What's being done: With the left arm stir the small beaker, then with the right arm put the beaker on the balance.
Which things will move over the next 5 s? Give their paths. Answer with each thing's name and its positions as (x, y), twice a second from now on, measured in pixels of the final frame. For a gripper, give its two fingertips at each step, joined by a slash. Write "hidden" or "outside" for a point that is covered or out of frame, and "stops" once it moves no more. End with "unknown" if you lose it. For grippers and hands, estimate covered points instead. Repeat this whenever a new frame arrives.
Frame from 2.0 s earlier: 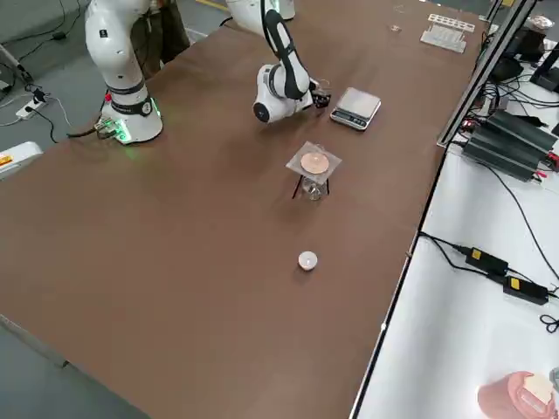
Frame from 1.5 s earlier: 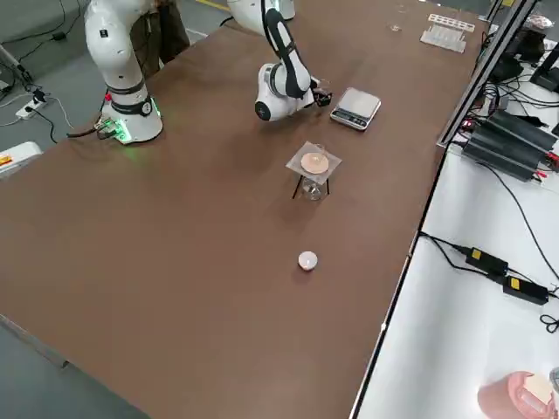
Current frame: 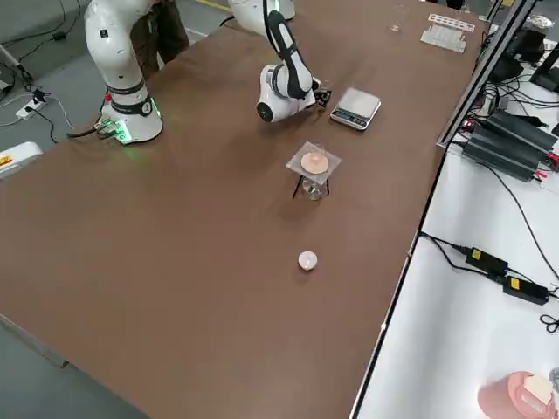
small clear glass beaker: (321, 93) (325, 86) (335, 83) (346, 80) (353, 81) (356, 87) (358, 93) (360, 97) stops
robot's right gripper: (329, 93)/(318, 87) (331, 86)/(321, 79) (338, 75)/(328, 68) (353, 75)/(343, 68) (360, 83)/(350, 75) (363, 90)/(353, 83) (365, 94)/(355, 87) (366, 97)/(356, 89) (368, 100)/(352, 88) (367, 101)/(351, 88) (366, 97)/(350, 84)

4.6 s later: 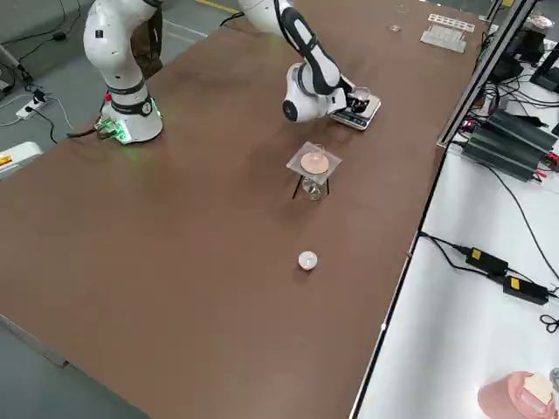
robot's right gripper: (366, 102)/(351, 89) (365, 96)/(351, 82) (367, 86)/(353, 70) (367, 82)/(356, 66) (369, 78)/(359, 59) (372, 73)/(368, 51) (378, 65)/(376, 41) (379, 57)/(381, 30) (379, 56)/(385, 28) (377, 50)/(383, 22) (359, 55)/(366, 31)

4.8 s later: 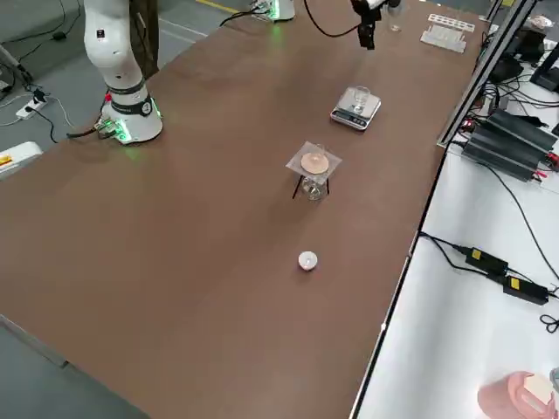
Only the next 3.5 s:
robot's right gripper: (370, 46)/(376, 19) (347, 62)/(355, 40) (336, 57)/(347, 37) (322, 33)/(337, 14) (302, 27)/(319, 9) (277, 26)/(299, 9) (270, 46)/(293, 30) (268, 46)/(292, 30)

